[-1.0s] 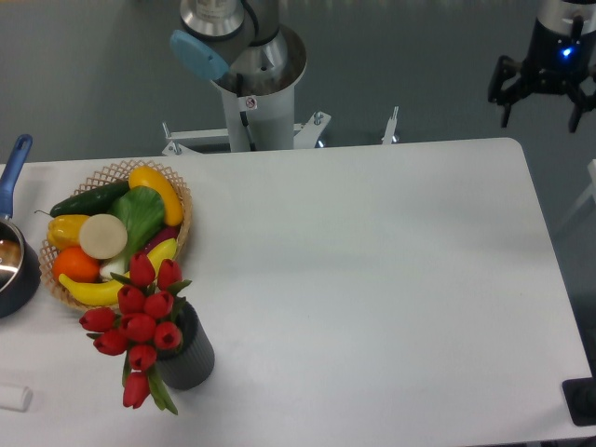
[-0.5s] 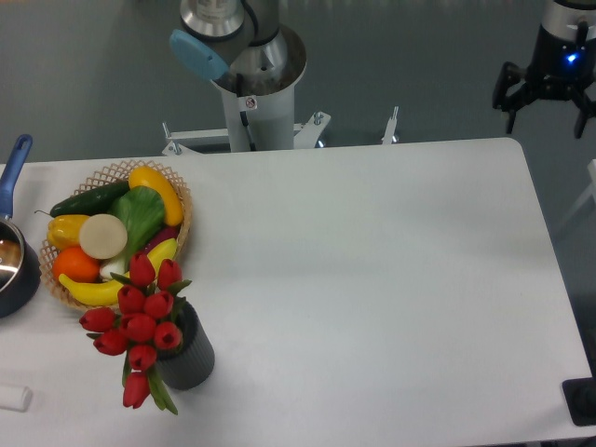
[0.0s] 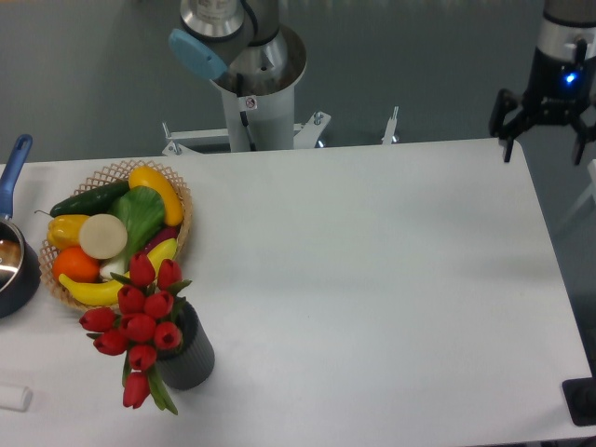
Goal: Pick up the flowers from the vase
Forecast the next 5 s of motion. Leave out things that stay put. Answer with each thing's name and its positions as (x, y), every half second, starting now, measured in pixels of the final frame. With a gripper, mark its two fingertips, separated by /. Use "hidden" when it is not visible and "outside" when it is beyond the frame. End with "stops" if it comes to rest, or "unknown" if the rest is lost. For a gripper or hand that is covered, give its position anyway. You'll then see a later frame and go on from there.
gripper: (572, 160)/(507, 159) (519, 209)/(456, 202) (451, 251)/(388, 230) (335, 306)/(281, 273) (284, 311)/(238, 270) (236, 314)/(197, 270) (218, 333)/(182, 286) (200, 338)/(164, 290) (182, 346)/(145, 297) (167, 347)/(133, 297) (154, 338)/(142, 319)

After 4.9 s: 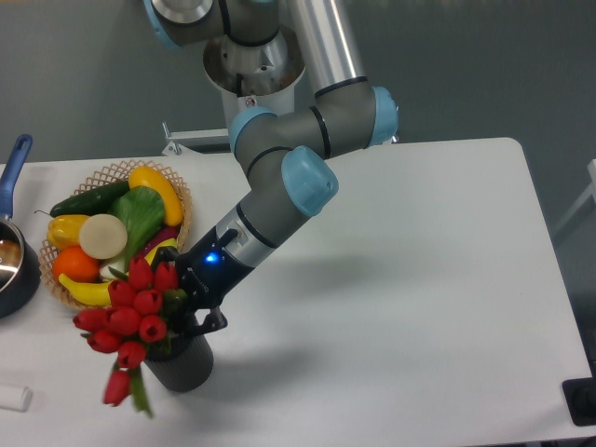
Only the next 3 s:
red tulip bouquet: (131, 324) (133, 327) (137, 307) (137, 283) (131, 253) (146, 240) (317, 228)
gripper: (155, 339)/(139, 317) (151, 334)/(141, 320) (158, 327)/(146, 312) (150, 302)/(135, 286) (140, 277)/(125, 261) (147, 271)/(130, 255) (288, 266)/(267, 254)

